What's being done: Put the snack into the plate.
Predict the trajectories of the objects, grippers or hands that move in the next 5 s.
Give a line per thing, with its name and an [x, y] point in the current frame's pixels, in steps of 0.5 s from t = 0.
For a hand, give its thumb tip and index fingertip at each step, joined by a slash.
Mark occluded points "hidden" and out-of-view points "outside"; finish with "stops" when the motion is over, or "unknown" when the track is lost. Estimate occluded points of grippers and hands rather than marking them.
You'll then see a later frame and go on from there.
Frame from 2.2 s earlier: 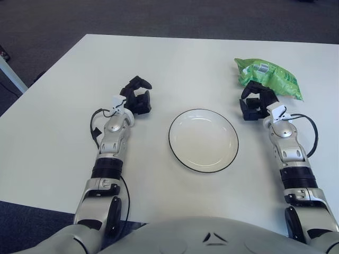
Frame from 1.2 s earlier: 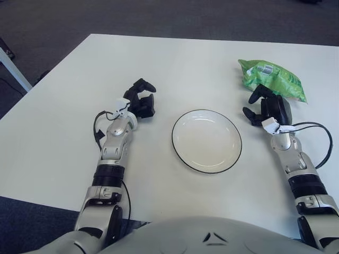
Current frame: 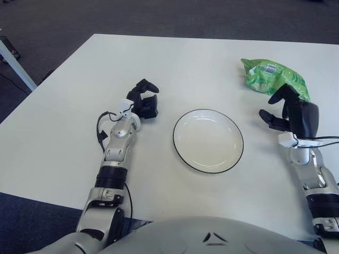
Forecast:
right robot hand: [260, 111]/[269, 103] [267, 98]/[277, 87] [274, 85]/[285, 71] [276, 76]/[287, 59] [275, 71]/[284, 48] [277, 68]/[281, 34] [277, 68]/[279, 33] [271, 73]/[275, 42] [265, 77]/[270, 51] [263, 81]/[269, 57] [261, 84]/[268, 61]

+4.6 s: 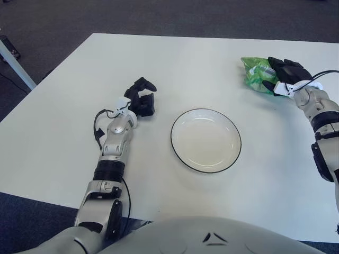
green bag of chips: [274, 77] [273, 78] [275, 77] [277, 77] [277, 75] [274, 69] [267, 62] [254, 61] [235, 71] [223, 88] [216, 108]
right robot hand: [263, 82]/[269, 58] [261, 84]/[268, 61] [262, 85]/[274, 66] [267, 83]/[279, 64] [268, 80]/[279, 61] [267, 74]/[277, 52] [263, 69]/[272, 43] [254, 72]/[257, 42] [243, 82]/[237, 50] [235, 97]/[221, 68] [231, 115]/[210, 91]

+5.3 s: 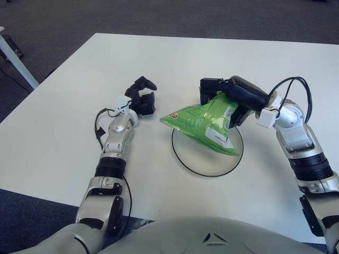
green bag of chips: [211, 120] [212, 126] [215, 129] stops
right robot hand: [229, 125]/[203, 104] [229, 133]/[204, 115] [235, 143]/[205, 119] [244, 144]/[204, 119] [258, 137]/[209, 106] [273, 129]/[214, 93] [280, 114]/[230, 75] [285, 97]/[248, 55] [279, 108]/[262, 73] [286, 108]/[277, 88] [284, 102]/[278, 94]

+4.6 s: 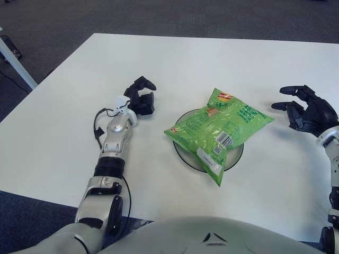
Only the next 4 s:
right robot hand: [288, 106]/[280, 91] [283, 101]/[278, 95] [276, 99]/[274, 96] [273, 97]/[272, 95] [272, 94]/[271, 91] [273, 92]/[272, 89] [272, 91]/[271, 88] stops

